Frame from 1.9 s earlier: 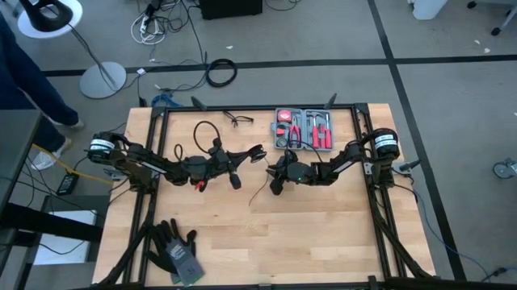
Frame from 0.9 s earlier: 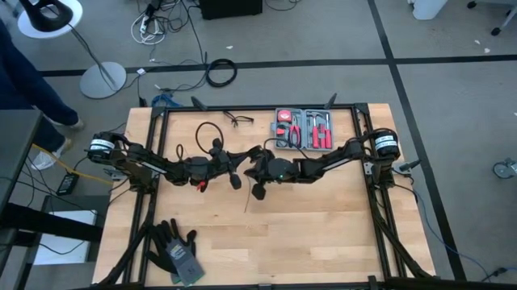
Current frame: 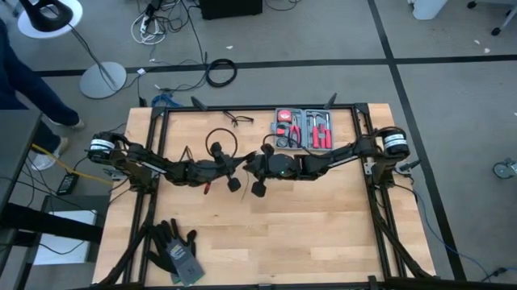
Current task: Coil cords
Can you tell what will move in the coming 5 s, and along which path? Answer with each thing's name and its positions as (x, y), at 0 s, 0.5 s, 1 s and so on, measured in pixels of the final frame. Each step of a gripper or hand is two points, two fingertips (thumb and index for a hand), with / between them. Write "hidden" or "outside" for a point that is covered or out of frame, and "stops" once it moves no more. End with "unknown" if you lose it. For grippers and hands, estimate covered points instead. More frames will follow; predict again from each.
thin dark cord: (250, 167) (256, 165) (264, 170) (269, 172) (268, 169) (266, 165) (265, 164) stops
robot's right gripper: (243, 168)/(243, 168) (263, 162)/(263, 162) (275, 171)/(275, 171) (283, 175)/(283, 175) (287, 181)/(288, 180) (307, 173)/(309, 170) (280, 170)/(282, 166) (276, 162)/(278, 160) (275, 161)/(276, 158) (270, 161)/(270, 161) (277, 164)/(277, 164)

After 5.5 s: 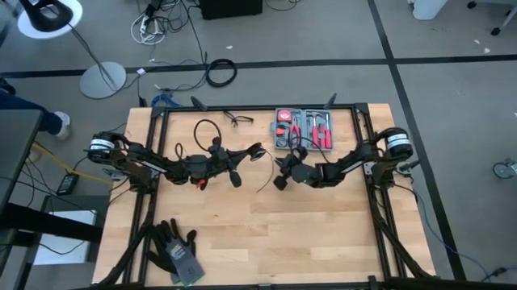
robot's left gripper: (248, 151)/(248, 151) (248, 151)/(248, 151) (248, 151)/(248, 151) (247, 150)/(247, 150) (245, 154)/(245, 154) (244, 159)/(244, 159) (245, 163)/(245, 163) (248, 164)/(248, 164) (240, 161)/(240, 161) stops
robot's right gripper: (275, 161)/(276, 159) (271, 158)/(274, 155) (269, 158)/(269, 158) (250, 162)/(250, 162) (244, 167)/(244, 167) (253, 161)/(253, 161) (265, 162)/(265, 162) (275, 163)/(276, 160) (292, 167)/(294, 163) (289, 176)/(292, 172) (290, 174)/(293, 171)

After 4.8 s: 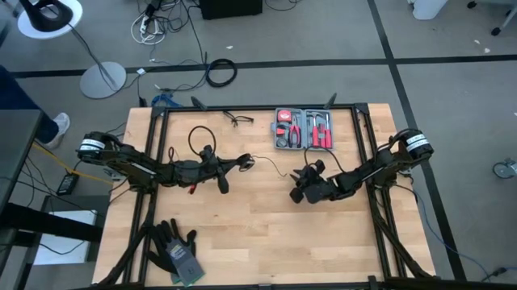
hand on the left: outside outside outside (42, 66)/(46, 74) (100, 70)/(102, 77) (193, 56)/(192, 64) (285, 43)/(283, 51) (381, 28)/(376, 37) outside outside outside
robot's left gripper: (238, 161)/(238, 161) (238, 161)/(238, 161) (238, 168)/(238, 168) (240, 164)/(240, 164) (240, 163)/(240, 163) (241, 166)/(241, 166) (242, 167)/(243, 167) stops
robot's right gripper: (290, 175)/(293, 171) (290, 174)/(293, 171) (287, 174)/(290, 171) (286, 174)/(289, 170) (282, 182)/(284, 178) (282, 179)/(284, 175) (273, 188)/(275, 183) (265, 193)/(267, 188) (262, 194)/(264, 189) (263, 189)/(263, 189) (270, 179)/(270, 179)

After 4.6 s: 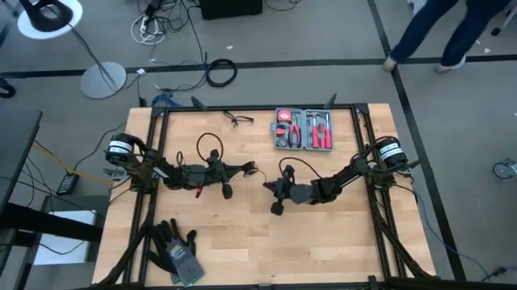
robot's right gripper: (263, 186)/(263, 185) (267, 181)/(267, 181) (257, 192)/(257, 192) (276, 182)/(276, 182) (279, 179)/(279, 179) (267, 186)/(269, 180) (268, 186)/(270, 179) (269, 183)/(271, 177) (270, 179)/(270, 179) (272, 175)/(272, 175) (272, 181)/(272, 181)

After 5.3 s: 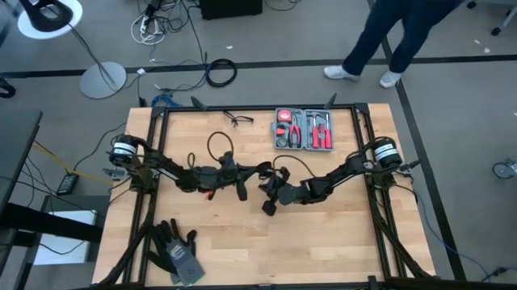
thin dark cord: (265, 172) (262, 177) (260, 181) (261, 185) stops
hand on the right: outside outside (230, 12)/(229, 20) (176, 44)/(177, 52) outside outside outside outside outside outside outside
robot's left gripper: (257, 167)/(258, 167) (257, 173)/(257, 173) (254, 178)/(254, 178) stops
robot's right gripper: (260, 187)/(260, 187) (253, 189)/(253, 189) (255, 187)/(255, 187) (266, 182)/(266, 182) (269, 192)/(269, 192) (256, 204)/(256, 203) (244, 212)/(244, 206) (243, 212)/(243, 205) (243, 209)/(243, 205) (242, 205)/(242, 205) (259, 185)/(259, 185)

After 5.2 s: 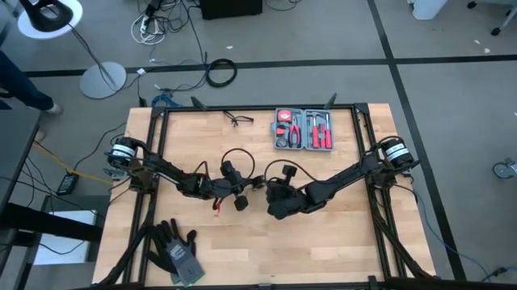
robot's right gripper: (268, 181)/(268, 181) (264, 199)/(264, 199) (254, 205)/(255, 200) (250, 209)/(250, 203) (247, 210)/(247, 203) (247, 207)/(247, 206) (255, 188)/(255, 188) (272, 184)/(272, 184) (274, 188)/(274, 188) (272, 189)/(273, 189) (269, 193)/(270, 191)

